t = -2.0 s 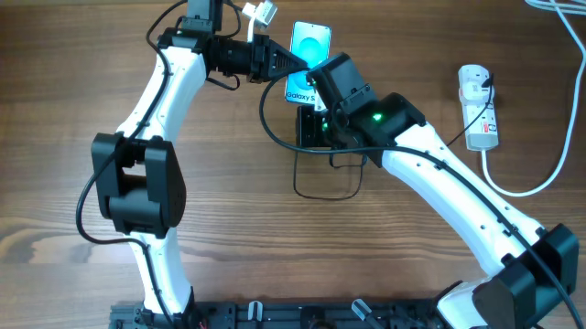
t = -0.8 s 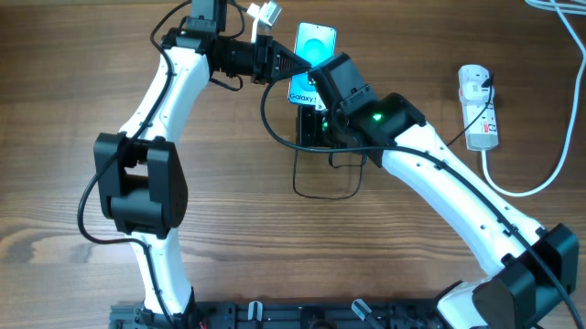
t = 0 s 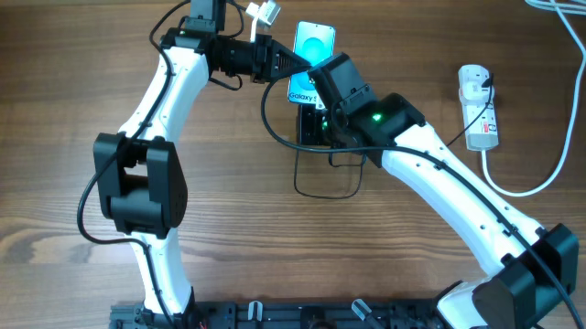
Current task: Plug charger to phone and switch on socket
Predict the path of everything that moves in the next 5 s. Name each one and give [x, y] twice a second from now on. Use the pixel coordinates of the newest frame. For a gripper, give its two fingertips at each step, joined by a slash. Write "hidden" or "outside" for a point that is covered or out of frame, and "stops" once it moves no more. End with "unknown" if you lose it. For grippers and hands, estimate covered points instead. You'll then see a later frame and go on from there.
blue-screen Galaxy smartphone: [311, 62] [311, 61] [308, 66] [305, 83] [301, 104] [298, 125] stops
robot's left gripper: [309, 66]/[309, 66] [308, 66]/[308, 66] [307, 69]/[307, 69] [289, 99]/[289, 99] [299, 124]/[306, 121] [267, 130]/[301, 120] [205, 94]/[248, 82] stops
robot's right gripper: [303, 125]/[303, 125] [303, 122]/[304, 122] [293, 115]/[320, 114] [286, 131]/[331, 132] [287, 133]/[332, 135] [313, 132]/[359, 136] [482, 95]/[518, 129] [510, 103]/[535, 138] [495, 105]/[522, 137] [492, 105]/[518, 137] [488, 106]/[514, 138]

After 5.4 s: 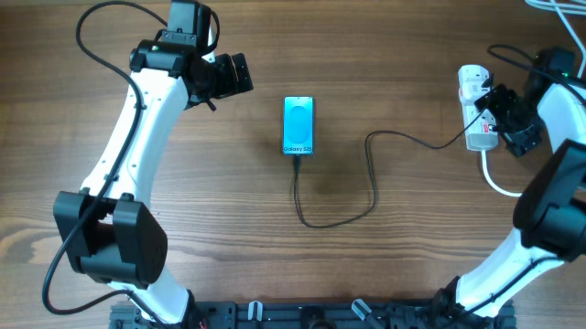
robot's left gripper: [204, 94]/[247, 82] [203, 94]/[247, 82] [203, 94]/[247, 82] [203, 94]/[247, 82] [203, 94]/[247, 82] [203, 95]/[247, 82] [203, 95]/[247, 82] [203, 95]/[247, 82] [203, 95]/[247, 82] [203, 95]/[247, 82] [201, 115]/[246, 104]
robot's right gripper: [480, 112]/[507, 145] [488, 106]/[517, 144] [435, 107]/[478, 132] [420, 152]/[468, 170] [420, 148]/[472, 149] [407, 173]/[461, 155] [406, 175]/[457, 161] [416, 171]/[467, 164] stops

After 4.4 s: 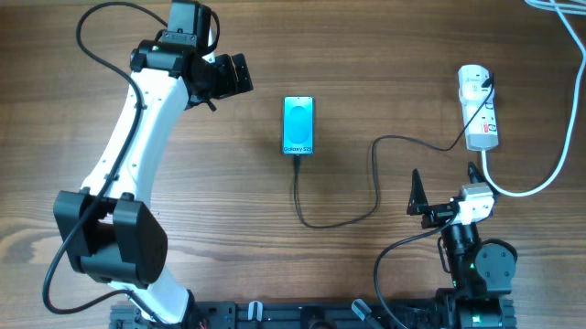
robot's left gripper: [203, 95]/[247, 82] [205, 111]/[249, 100] [188, 147]/[235, 136] [175, 170]/[222, 166] [162, 179]/[210, 179] [161, 182]/[210, 187] [157, 168]/[200, 168] [156, 175]/[203, 174] [145, 177]/[195, 174] stops

